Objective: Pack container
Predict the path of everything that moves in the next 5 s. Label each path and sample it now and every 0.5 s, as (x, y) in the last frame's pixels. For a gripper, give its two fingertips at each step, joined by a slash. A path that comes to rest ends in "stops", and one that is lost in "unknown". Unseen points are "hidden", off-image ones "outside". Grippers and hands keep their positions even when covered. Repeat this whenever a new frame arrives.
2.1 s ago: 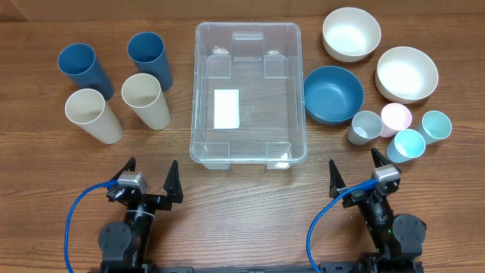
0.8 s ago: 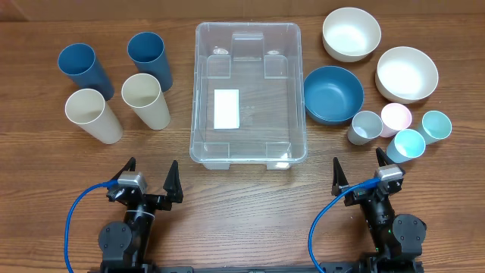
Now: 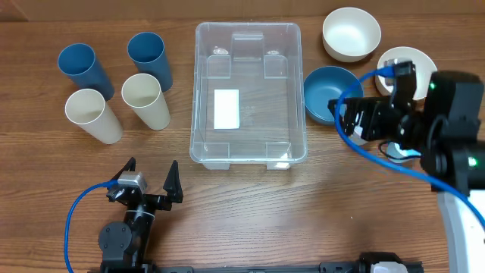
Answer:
blue bowl: (333, 95) (333, 95) (333, 95) (333, 95) (330, 84) (336, 66) (278, 49) (238, 57) (245, 70) (252, 82) (252, 82)
robot's right gripper: (329, 105)/(364, 101) (331, 58)/(367, 63) (345, 78)/(376, 86) (342, 88)/(366, 94) (353, 91)/(353, 91) (366, 74)/(366, 74) (333, 52)/(333, 52) (269, 57)/(269, 57) (268, 65)/(283, 65) (274, 47)/(299, 47) (263, 99)/(263, 99)

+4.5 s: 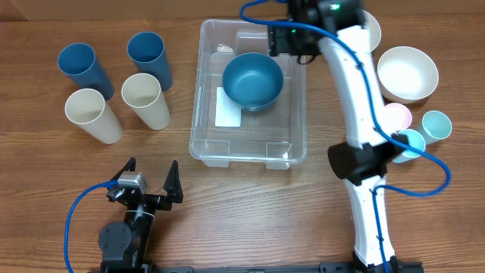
blue bowl: (252, 82) (252, 82) (252, 82) (252, 77) (251, 72) stops
white bowl: (406, 75) (406, 75) (406, 75) (406, 75) (406, 75) (406, 75) (406, 75) (406, 75) (406, 75) (408, 83) (424, 43)
robot's right gripper: (274, 47)/(299, 47) (263, 99)/(263, 99) (255, 119)/(255, 119) (255, 111)/(255, 111) (258, 106)/(258, 106) (263, 98)/(263, 98) (352, 29)/(386, 41) (368, 62)/(396, 68) (374, 79)/(385, 81) (382, 81)/(382, 81) (406, 26)/(406, 26)

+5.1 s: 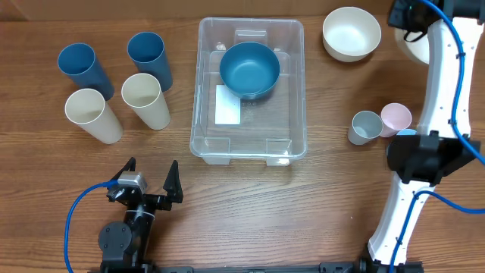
white bowl: (427, 35) (339, 43) (252, 52) (249, 67) stops
white bowl: (352, 34) (352, 34) (352, 34) (352, 34) (352, 34) (352, 34) (352, 34) (351, 35) (356, 27) (344, 16) (296, 28)
robot's right gripper: (398, 16)/(398, 16) (256, 48)/(256, 48) (235, 65)/(235, 65) (220, 76)/(236, 63) (221, 68)/(247, 52) (347, 5)/(376, 19) (353, 36)/(372, 55) (348, 53)/(363, 68) (355, 65)/(356, 65) (393, 20)/(393, 20) (280, 49)/(280, 49)

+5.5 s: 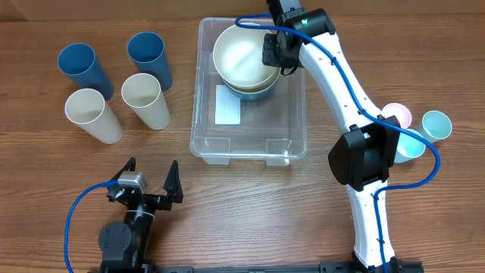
small grey cup: hidden hidden (365, 127) (365, 127) (366, 128) (367, 127) (368, 89) (368, 61) hidden hidden (246, 108)
robot's right gripper: (277, 60)/(278, 60) (265, 69)/(293, 71) (293, 50)/(330, 55) (363, 98)/(396, 115) (347, 115)/(373, 130) (355, 122)/(355, 122) (341, 105)/(342, 105) (326, 51)/(326, 51) (256, 91)/(256, 91) (247, 102)/(248, 102) (237, 107)/(245, 105)

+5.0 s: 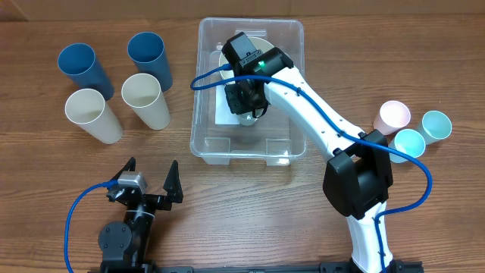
small pink cup: (392, 118) (392, 118) (392, 118) (392, 118) (393, 114) hidden hidden (238, 106) stops
robot's right gripper: (237, 107)/(245, 105) (237, 101)/(248, 98) (369, 48)/(389, 58) (374, 95)/(391, 106) (377, 113)/(377, 113) (351, 45)/(351, 45) (237, 85)/(237, 85) (228, 103)/(231, 102) (227, 101)/(257, 93) (404, 57)/(431, 78) (425, 102)/(447, 125)

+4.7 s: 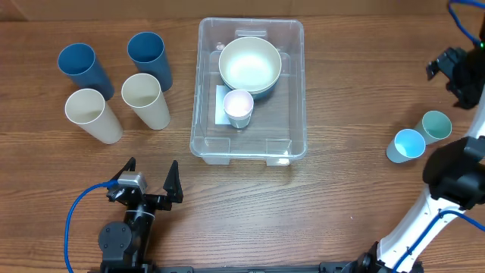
small green cup: (433, 127) (434, 129) (438, 122) (436, 77) (360, 86) (285, 96) (239, 103) stops
small light blue cup: (406, 146) (406, 146) (406, 146) (406, 146) (406, 146) (406, 146) (406, 146) (406, 146) (406, 146) (406, 146) (421, 111)
robot's right gripper: (430, 80)/(455, 104) (417, 112)/(437, 132) (426, 123)/(426, 123) (401, 35)/(401, 35) (253, 81)/(253, 80) (228, 96)/(228, 96) (218, 105)/(241, 99) (329, 64)/(352, 71) (398, 116)/(418, 130) (388, 131)/(402, 142) (404, 115)/(404, 115)

